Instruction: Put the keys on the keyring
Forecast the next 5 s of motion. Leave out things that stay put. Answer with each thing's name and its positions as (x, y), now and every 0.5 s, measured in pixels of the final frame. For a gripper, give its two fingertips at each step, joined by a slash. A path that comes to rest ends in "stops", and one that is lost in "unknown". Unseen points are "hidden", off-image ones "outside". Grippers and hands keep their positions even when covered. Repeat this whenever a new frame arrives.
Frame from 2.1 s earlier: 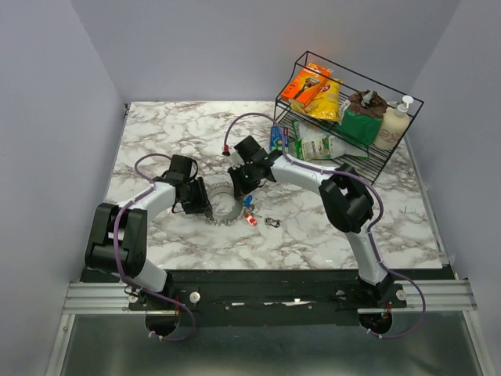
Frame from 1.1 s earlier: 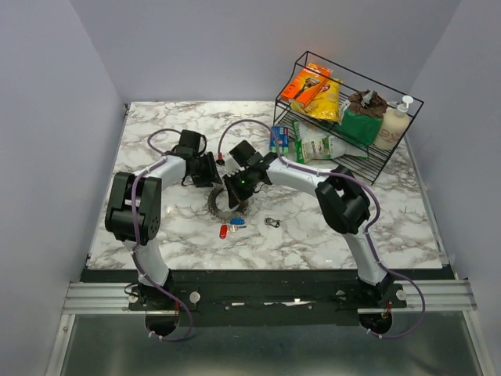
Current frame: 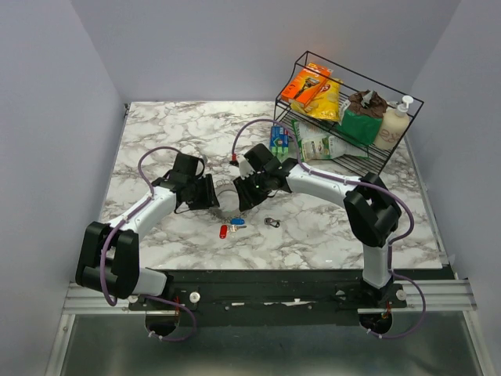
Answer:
key with red tag: (224, 231) (224, 231) (224, 231) (224, 231) (224, 231) (224, 231) (222, 229) (219, 220) (222, 217) stops
robot's left gripper: (210, 206)/(219, 205) (213, 209)/(222, 208) (212, 210)/(221, 209) (212, 212)/(220, 210) (213, 217)/(219, 216) (214, 215)/(216, 214) (214, 212)/(214, 212) (214, 201)/(214, 201) (221, 202)/(221, 202) (221, 206)/(221, 206) (223, 204)/(230, 199)
robot's right gripper: (240, 210)/(246, 206) (240, 209)/(246, 205) (246, 202)/(254, 198) (247, 201)/(255, 197) (244, 202)/(252, 198) (244, 202)/(252, 198) (244, 202)/(252, 198) (242, 199)/(249, 195) (237, 200)/(243, 194) (230, 203)/(237, 196) (226, 205)/(235, 198)

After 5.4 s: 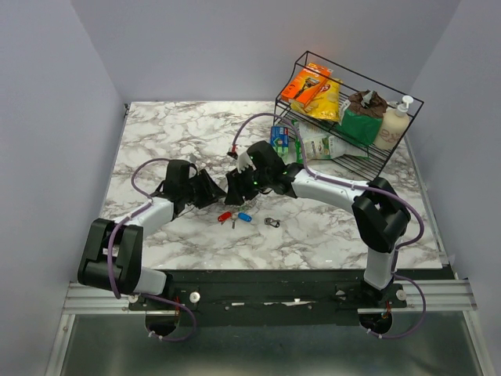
key with red tag: (225, 216) (225, 216) (225, 216) (225, 216) (226, 217) (226, 216) (226, 215) hidden (250, 201) (250, 201) hidden
key with blue tag: (244, 217) (244, 217) (244, 217) (244, 217) (245, 217) (245, 216) (245, 214) (249, 205) (257, 206) (259, 203) (264, 192)
robot's left gripper: (219, 199)/(226, 194) (217, 208)/(225, 206) (222, 206)/(225, 206) (223, 211)/(227, 211) (224, 208)/(230, 208) (226, 206)/(226, 206) (227, 203)/(227, 203) (235, 189)/(235, 189) (242, 185)/(242, 185) (237, 186)/(237, 186) (234, 184)/(234, 184)
robot's right gripper: (225, 203)/(234, 196) (233, 205)/(242, 202) (238, 198)/(247, 195) (238, 199)/(248, 195) (238, 199)/(248, 196) (238, 199)/(247, 196) (239, 200)/(248, 196) (240, 195)/(253, 184) (244, 193)/(256, 177) (243, 194)/(253, 176) (240, 194)/(248, 178)

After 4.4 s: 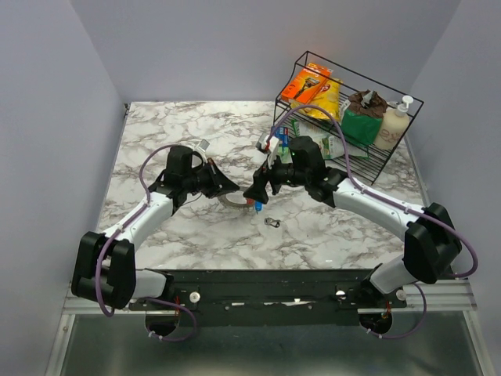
large metal keyring disc: (236, 197) (233, 195) (233, 197) (236, 200) (237, 204) (230, 215) stops
key with red tag: (250, 201) hidden (245, 193) hidden hidden (234, 211) (234, 206) stops
key with blue tag: (258, 206) (264, 192) hidden hidden hidden (240, 211) (241, 207) stops
robot's left gripper: (238, 187)/(238, 187) (235, 185)/(235, 185) (233, 186)/(233, 186) (231, 189)/(231, 189) (234, 185)/(234, 185) (232, 193)/(232, 193) (231, 189)/(231, 189) (230, 186)/(235, 183) (229, 173)/(234, 169) (193, 154)/(199, 150) (186, 163)/(193, 160)
robot's right gripper: (243, 194)/(254, 176) (240, 194)/(248, 179) (242, 188)/(251, 170) (242, 191)/(251, 172) (238, 198)/(247, 180) (229, 195)/(240, 180) (230, 196)/(242, 184) (230, 197)/(243, 185) (229, 193)/(242, 182) (221, 183)/(233, 176) (220, 197)/(231, 191)

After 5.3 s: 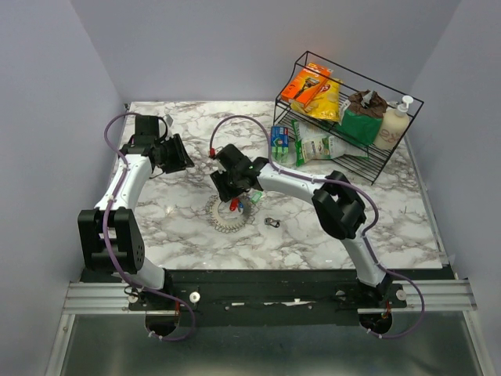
large metal keyring disc: (230, 211) (230, 211) (231, 211) (235, 210) (237, 208) (230, 206) (233, 200) (228, 198) (228, 199) (238, 196) (239, 195)
key with red tag: (234, 204) (234, 204) (234, 204) (236, 202) (237, 198) (231, 195) (228, 190) (227, 185) (226, 183) hidden hidden
key with blue tag: (241, 205) (241, 205) (241, 205) (244, 203) (247, 201) hidden hidden hidden (214, 183) (217, 184) hidden
key with green tag: (257, 197) (257, 197) (257, 197) (259, 195) (257, 190) (234, 190) (221, 190) (216, 187) stops
robot's left gripper: (186, 167)/(193, 164) (186, 169)/(193, 166) (186, 170)/(193, 167) (186, 171)/(193, 168) (187, 169)/(194, 166) (198, 163)/(203, 162) (213, 163)/(216, 166) (216, 160)/(217, 165) (218, 164)/(218, 168) (223, 170)/(222, 173) (224, 171)/(224, 172)
robot's right gripper: (221, 200)/(231, 193) (219, 193)/(228, 188) (224, 192)/(229, 190) (228, 190)/(228, 190) (228, 187)/(228, 187) (220, 187)/(220, 187) (221, 182)/(221, 182) (226, 180)/(226, 180) (226, 178)/(226, 178) (228, 174)/(228, 174) (228, 174)/(228, 174)

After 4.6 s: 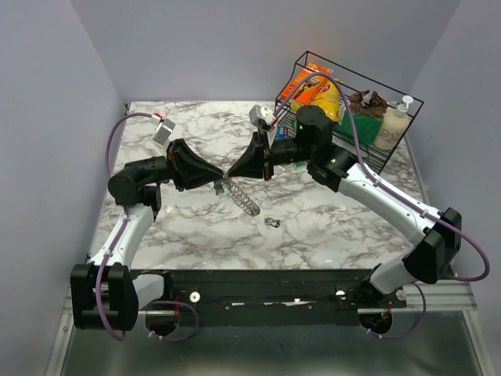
large metal keyring disc: (240, 195) (238, 195) (236, 194) (234, 189) (242, 196) (239, 195) (243, 198) (245, 199) (244, 195) (239, 199) (246, 214)
key with red tag: hidden hidden hidden (222, 172) hidden (222, 187) hidden hidden hidden (244, 187) (256, 200)
key with green tag: (219, 190) (214, 188) (210, 186) (209, 180) (227, 190) (214, 193) (222, 193) (225, 191) (223, 189) (234, 188) hidden
robot's left gripper: (223, 171)/(223, 173) (225, 170)/(225, 172) (227, 172)/(227, 172) (229, 161)/(229, 161) (231, 168)/(231, 168) (234, 175)/(234, 175) (236, 176)/(236, 176) (236, 173)/(236, 173) (222, 146)/(233, 161) (220, 145)/(232, 163) (223, 149)/(233, 169)
robot's right gripper: (228, 173)/(228, 173) (228, 174)/(228, 174) (229, 172)/(229, 172) (228, 171)/(228, 162) (241, 173)/(242, 149) (240, 175)/(239, 160) (237, 176)/(236, 167) (236, 174)/(236, 174) (237, 173)/(237, 173) (239, 175)/(239, 175) (254, 198)/(254, 198)

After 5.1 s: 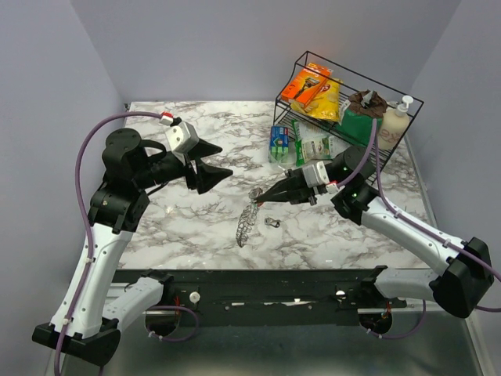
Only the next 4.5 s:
large metal keyring disc: (248, 219) (253, 206) (260, 200) (258, 196) (254, 192) (250, 188) (249, 187) (253, 182) (249, 189) (241, 194)
key with red tag: (259, 204) hidden (265, 183) (262, 179) (259, 173) (256, 168) (259, 170) (263, 166) (253, 172) (244, 173)
key with blue tag: hidden (246, 183) (257, 182) hidden hidden hidden hidden hidden hidden hidden
key with green tag: hidden (245, 189) (258, 185) (256, 182) (250, 179) (244, 177) hidden hidden hidden (233, 181)
robot's left gripper: (223, 149)/(233, 170) (230, 158)/(236, 181) (238, 153)/(241, 171) (244, 151)/(244, 162) (249, 155)/(249, 165) (255, 159)/(255, 163) (255, 160)/(255, 160) (252, 159)/(252, 159) (246, 168)/(246, 168) (243, 173)/(243, 173)
robot's right gripper: (255, 199)/(255, 199) (259, 182)/(259, 182) (260, 168)/(260, 168) (256, 161)/(256, 161) (256, 159)/(256, 159) (256, 159)/(256, 159) (256, 161)/(256, 161) (259, 188)/(254, 159) (253, 167)/(252, 137) (243, 165)/(243, 151)

